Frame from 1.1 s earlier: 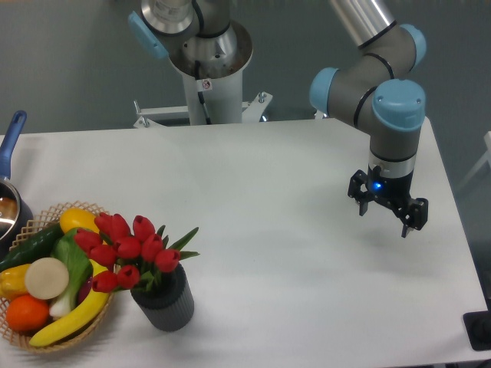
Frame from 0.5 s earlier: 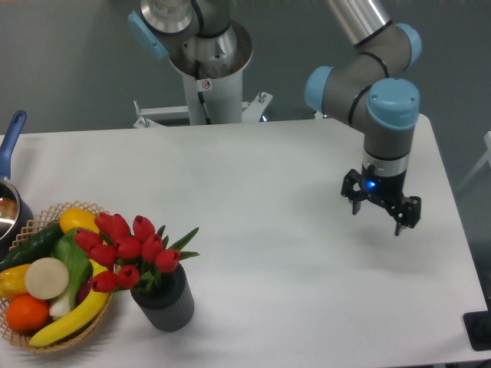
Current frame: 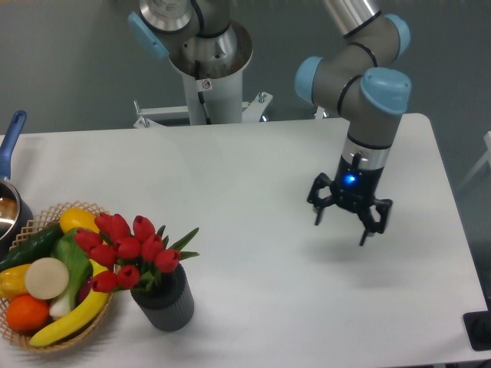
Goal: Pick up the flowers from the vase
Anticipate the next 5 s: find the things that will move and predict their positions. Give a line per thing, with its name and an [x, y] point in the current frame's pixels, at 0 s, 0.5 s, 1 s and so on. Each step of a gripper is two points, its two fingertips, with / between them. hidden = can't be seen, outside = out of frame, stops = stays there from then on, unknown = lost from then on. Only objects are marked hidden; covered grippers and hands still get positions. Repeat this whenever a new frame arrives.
red tulip bouquet: [134, 255] [134, 255] [134, 255] [134, 255] [133, 255] [127, 257] [128, 262] [129, 252] [122, 240] [118, 221] [121, 202]
dark ribbed vase: [163, 297] [163, 297] [163, 297] [163, 297] [162, 297] [159, 298] [158, 291] [159, 288] stops
gripper: [361, 242]/[320, 224] [307, 250]/[265, 224] [229, 268]/[194, 232] [184, 277]/[154, 236] [157, 281]/[132, 239] [137, 273]/[132, 265] [144, 267]/[144, 267] [144, 257]/[144, 257] [138, 250]/[138, 250] [126, 237]/[126, 237] [113, 221]/[113, 221]

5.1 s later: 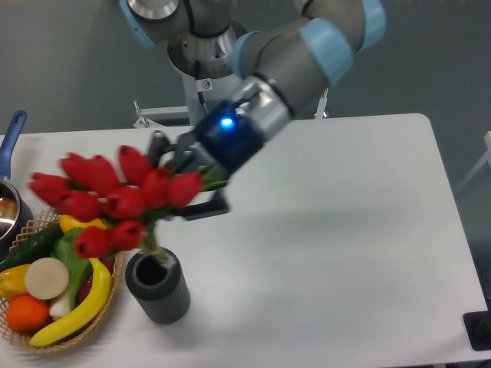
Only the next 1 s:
red tulip bouquet: [121, 200] [253, 210] [346, 230]
gripper: [117, 221]/[117, 221] [272, 220]/[272, 220] [352, 234]/[352, 234]

